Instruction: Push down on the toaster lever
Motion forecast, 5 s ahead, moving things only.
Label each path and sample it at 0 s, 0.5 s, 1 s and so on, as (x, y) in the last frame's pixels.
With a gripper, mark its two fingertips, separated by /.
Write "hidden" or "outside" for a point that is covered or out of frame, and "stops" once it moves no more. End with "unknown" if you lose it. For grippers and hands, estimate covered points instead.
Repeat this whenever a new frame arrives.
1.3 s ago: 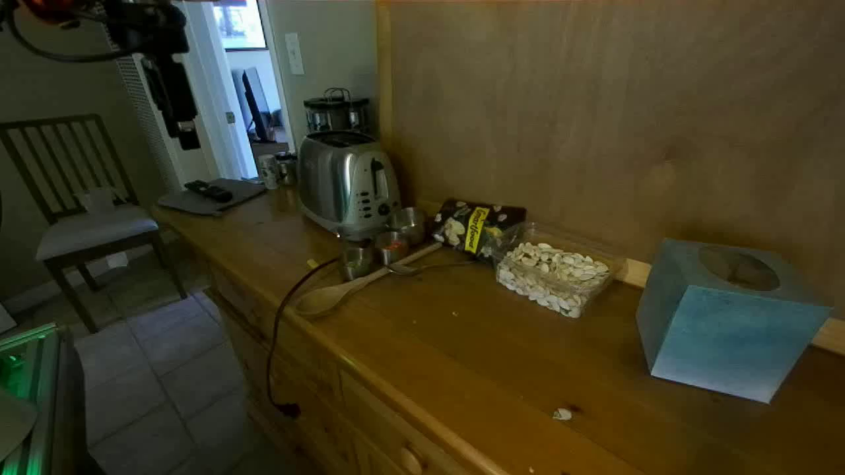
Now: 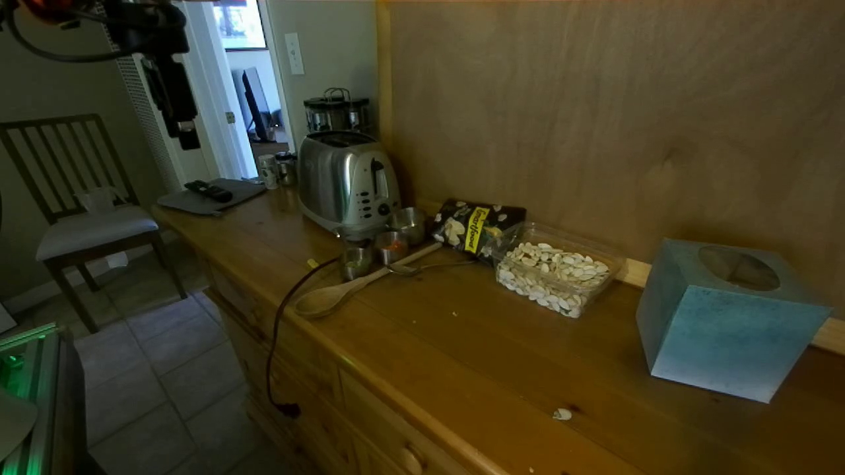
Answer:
gripper: (192, 149)/(181, 138) (198, 146)/(185, 135) (248, 123)/(231, 114) (288, 109)/(279, 105) (324, 119)/(324, 118) (358, 140)/(358, 140) (373, 158)/(373, 158) (373, 157)/(373, 157) (370, 160)/(370, 159) (372, 163)/(372, 163) (380, 161)/(380, 161)

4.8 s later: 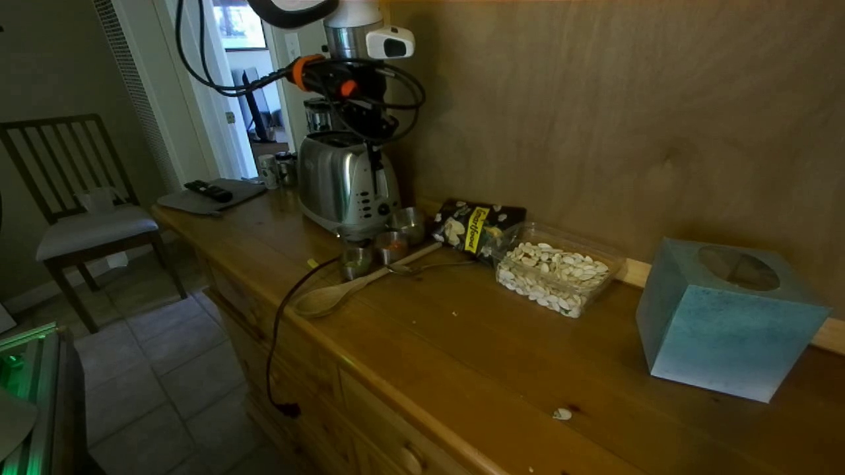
black toaster lever: (378, 166) (378, 168) (378, 171) (379, 178) (380, 187) (383, 195) hidden (378, 166) stops
gripper: (376, 162)/(376, 161) (384, 164)/(384, 164) (384, 168)/(384, 168) (380, 179)/(380, 179) (383, 188)/(382, 188) (386, 198)/(385, 198) (394, 231)/(394, 231) (402, 206)/(402, 205) (395, 169)/(395, 168) (390, 161)/(385, 157) (393, 140)/(375, 122)

